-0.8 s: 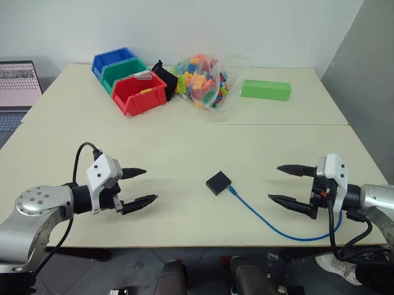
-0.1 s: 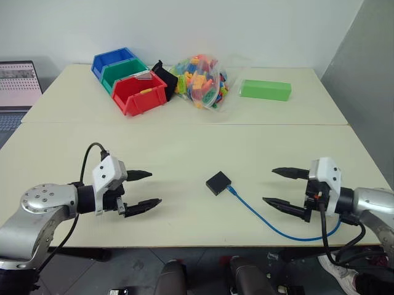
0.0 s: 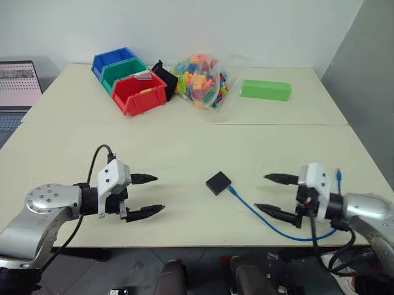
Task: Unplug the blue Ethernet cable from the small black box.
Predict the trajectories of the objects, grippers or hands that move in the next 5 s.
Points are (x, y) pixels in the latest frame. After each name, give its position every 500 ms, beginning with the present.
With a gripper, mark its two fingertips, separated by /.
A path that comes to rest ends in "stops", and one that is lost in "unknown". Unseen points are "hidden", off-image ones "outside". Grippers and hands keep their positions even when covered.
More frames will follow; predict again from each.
small black box: (219, 183) (219, 183) (219, 183) (203, 173) (193, 174) (189, 175) (189, 180) (189, 185) (191, 186) stops
blue Ethernet cable: (292, 214) (292, 214) (292, 214) (286, 192) (281, 184) (279, 183) (279, 187) (279, 190) stops
left gripper: (158, 178)/(165, 206) (166, 189)/(169, 218) (168, 191)/(171, 219) (179, 182)/(183, 201) (190, 174)/(193, 185) (193, 174)/(194, 180) (192, 179)/(193, 184) (192, 184)/(193, 189) (195, 185)/(195, 191) stops
right gripper: (263, 176)/(254, 205) (246, 181)/(235, 200) (233, 185)/(228, 192) (217, 166)/(216, 171) (207, 162)/(207, 169) (203, 162)/(204, 168) (209, 164)/(209, 176) (211, 167)/(209, 182) (207, 169)/(203, 187) (205, 171)/(203, 186) (205, 175)/(204, 185)

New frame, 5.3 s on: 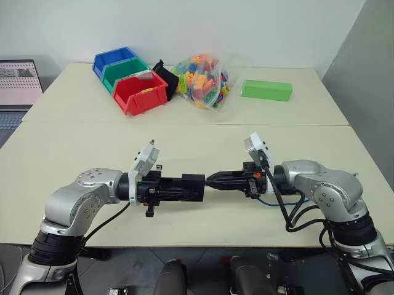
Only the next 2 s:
small black box: (193, 187) (188, 181) (169, 162) (148, 140) (133, 129)
blue Ethernet cable: (281, 192) (285, 197) (290, 188) (297, 179) (302, 174)
left gripper: (197, 187)/(197, 193) (192, 181)/(192, 186) (172, 160)/(173, 164) (150, 135)/(153, 138) (133, 122)/(138, 125)
right gripper: (206, 179)/(205, 183) (219, 183)/(218, 187) (220, 164)/(217, 173) (220, 139)/(213, 155) (212, 130)/(204, 151)

